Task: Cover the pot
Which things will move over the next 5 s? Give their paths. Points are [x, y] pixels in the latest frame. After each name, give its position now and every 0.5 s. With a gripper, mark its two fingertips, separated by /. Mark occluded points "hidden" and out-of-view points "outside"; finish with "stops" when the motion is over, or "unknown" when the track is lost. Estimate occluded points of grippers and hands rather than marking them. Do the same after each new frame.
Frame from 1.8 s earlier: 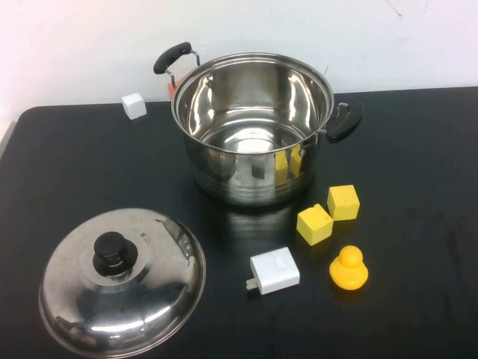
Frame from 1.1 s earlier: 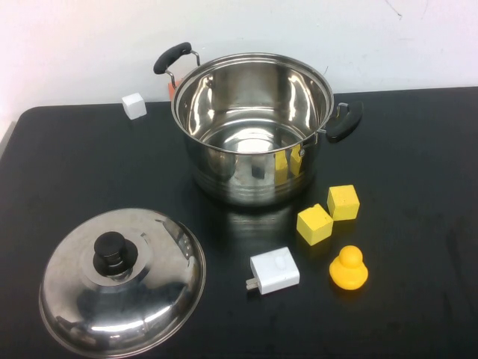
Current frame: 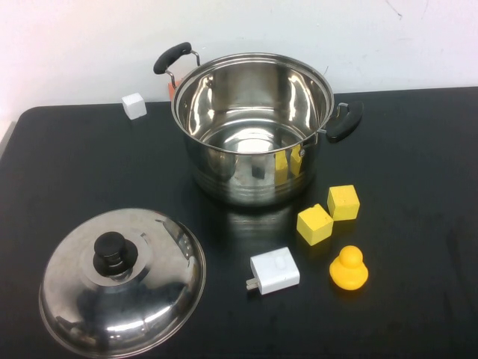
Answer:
steel lid with black knob: [122, 282] [122, 282] [122, 282] [122, 282] [122, 282] [112, 280] [160, 201] [209, 123] [250, 88] [260, 95] [262, 96]
robot's left gripper: outside outside outside [53, 197]/[86, 198] [96, 231]/[136, 237] [99, 230]/[121, 232] [47, 88]/[75, 86] [204, 42]/[228, 45] [248, 37]/[270, 40] [256, 49]/[279, 52] [257, 54]/[279, 55]

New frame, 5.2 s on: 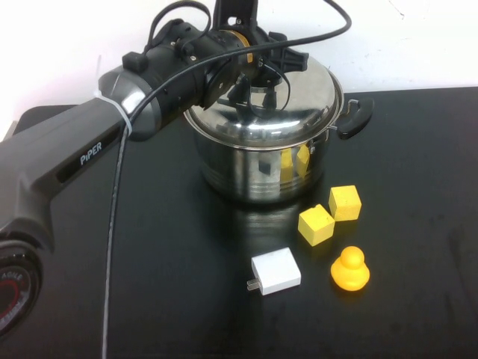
robot's left gripper: [258, 54]/[280, 56] [258, 55]/[280, 57] [237, 25]/[279, 27] outside outside outside [3, 138]/[3, 138] outside outside outside outside

